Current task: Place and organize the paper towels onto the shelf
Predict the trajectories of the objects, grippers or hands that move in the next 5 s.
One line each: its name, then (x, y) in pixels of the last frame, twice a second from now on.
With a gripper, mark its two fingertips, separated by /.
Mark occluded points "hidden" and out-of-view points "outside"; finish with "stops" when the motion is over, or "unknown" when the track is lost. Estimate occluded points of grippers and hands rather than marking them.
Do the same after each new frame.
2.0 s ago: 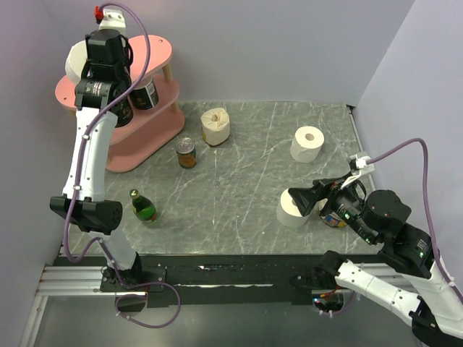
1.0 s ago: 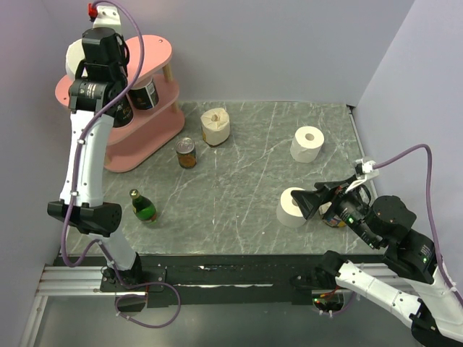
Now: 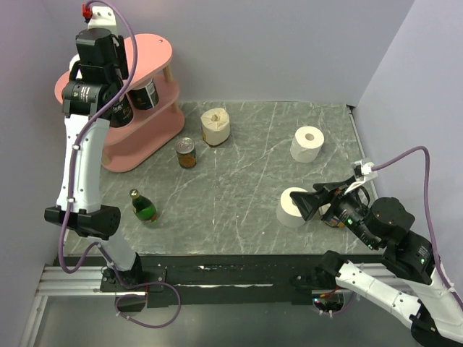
white paper towel roll: (92, 72) (93, 72) (94, 73) (94, 73) (87, 70) (84, 68) stops
robot's left gripper: (95, 63)/(115, 62) (88, 56)/(111, 56) (110, 73)/(131, 73) (112, 82)/(129, 82) (101, 78)/(118, 78) (97, 79)/(115, 78) (177, 100)/(207, 109) (261, 163)/(280, 176) (280, 181)/(298, 194) (281, 187)/(296, 199) (285, 191)/(294, 197)
robot's right gripper: (289, 190)/(312, 182) (291, 190)/(313, 183) (290, 191)/(312, 184) (292, 192)/(313, 185) (290, 192)/(311, 185) (284, 191)/(307, 183) (286, 188)/(311, 183) (312, 180)/(337, 175) (323, 182)/(347, 178) (321, 183)/(345, 178) (318, 184)/(343, 179)

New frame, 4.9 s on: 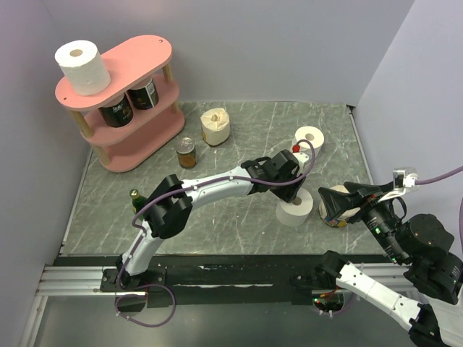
white paper towel roll: (294, 207) (287, 201) (245, 170) (238, 171) (238, 171) (238, 171) (231, 156) (215, 118) (182, 78) (154, 57) (142, 55)
robot's left gripper: (284, 190)/(294, 198) (277, 186)/(286, 191) (233, 158)/(242, 161) (228, 147)/(248, 154) (243, 158)/(260, 168) (241, 162)/(257, 171) (242, 167)/(252, 173) (233, 150)/(243, 157) (192, 81)/(205, 86) (161, 57)/(176, 62) (140, 50)/(155, 54)
robot's right gripper: (318, 184)/(343, 179) (317, 185)/(341, 181) (307, 191)/(330, 186) (304, 190)/(328, 185) (305, 190)/(329, 185) (306, 190)/(330, 185) (307, 190)/(331, 185) (306, 188)/(331, 184) (304, 184)/(329, 180) (300, 181)/(326, 177) (299, 181)/(325, 176)

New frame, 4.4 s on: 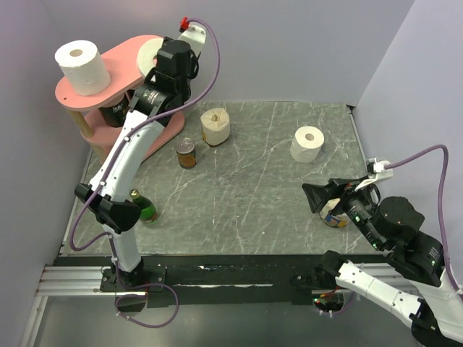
white paper towel roll: (156, 58) (144, 56) (133, 54) (122, 52) (123, 54) (124, 56) (125, 57) (124, 56) (121, 53) (118, 50) (118, 50)
robot's left gripper: (165, 60)/(179, 65) (145, 50)/(160, 54) (130, 49)/(145, 52) (129, 50)/(146, 54) (126, 46)/(144, 50) (122, 44)/(142, 48) (131, 45)/(150, 50) (137, 65)/(150, 69) (127, 62)/(140, 66) (123, 60)/(137, 63) (144, 71)/(174, 77)
robot's right gripper: (302, 181)/(327, 177) (299, 181)/(325, 176) (301, 179)/(327, 174) (300, 179)/(326, 174) (300, 179)/(326, 174) (300, 178)/(326, 174) (296, 176)/(322, 171) (293, 176)/(319, 171) (294, 177)/(320, 171) (295, 176)/(320, 171) (279, 166)/(307, 163)

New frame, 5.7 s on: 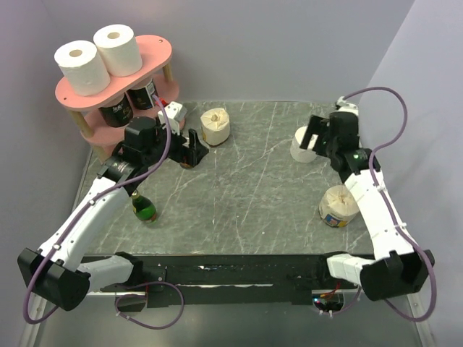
white paper towel roll: (307, 144) (307, 144) (307, 144) (305, 144) (295, 146) (260, 165) (242, 178) stops
robot's left gripper: (186, 140)/(208, 149) (189, 138)/(210, 147) (189, 138)/(210, 147) (188, 138)/(209, 147) (188, 138)/(209, 146) (185, 136)/(206, 144) (188, 141)/(211, 149) (226, 149)/(248, 162) (247, 167)/(265, 180) (246, 170)/(263, 182) (245, 175)/(259, 184)
robot's right gripper: (305, 139)/(331, 146) (327, 142)/(346, 154) (319, 130)/(336, 142) (312, 134)/(327, 145) (306, 138)/(317, 144) (257, 162)/(269, 164) (243, 169)/(261, 170) (269, 162)/(291, 162) (297, 171)/(323, 171) (300, 173)/(326, 173) (300, 172)/(326, 173)

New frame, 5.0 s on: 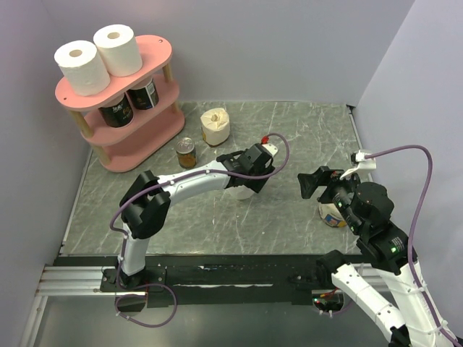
white paper towel roll: (242, 179) (239, 181) (234, 128) (194, 73) (162, 46) (159, 42) (156, 35) (156, 35) (153, 32) stops
robot's left gripper: (245, 175)/(259, 184) (246, 176)/(254, 182) (245, 138)/(255, 144) (202, 77)/(213, 83) (172, 48)/(184, 53) (167, 44)/(179, 50) (165, 37)/(177, 42) (161, 35)/(176, 41) (156, 30)/(176, 37) (157, 29)/(178, 36) (169, 28)/(188, 35)
robot's right gripper: (300, 172)/(326, 173) (300, 172)/(325, 173) (301, 171)/(327, 171) (298, 172)/(323, 172) (294, 171)/(319, 169) (295, 166)/(320, 165) stops

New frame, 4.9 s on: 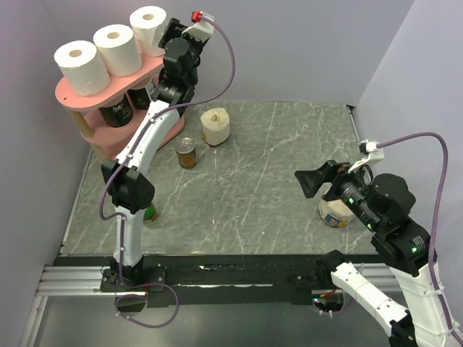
wrapped paper roll with colorful label: (339, 206) (339, 206) (339, 206) (339, 206) (339, 206) (338, 205) (332, 201) (305, 194) (275, 194) (246, 194) (231, 194)
robot's left gripper: (168, 27)/(187, 35) (172, 31)/(189, 38) (160, 34)/(178, 39) (173, 36)/(203, 45) (184, 90)/(210, 100) (186, 132)/(210, 141) (181, 129)/(206, 137) (171, 128)/(198, 133) (159, 129)/(187, 130) (156, 129)/(185, 130) (197, 139)/(224, 148)
robot's right gripper: (295, 169)/(320, 167) (298, 163)/(322, 161) (295, 162)/(319, 161) (293, 164)/(318, 164) (304, 169)/(332, 175) (320, 182)/(341, 192) (323, 189)/(336, 196) (281, 184)/(291, 185) (218, 188)/(228, 184) (215, 189)/(233, 183) (250, 189)/(271, 184)

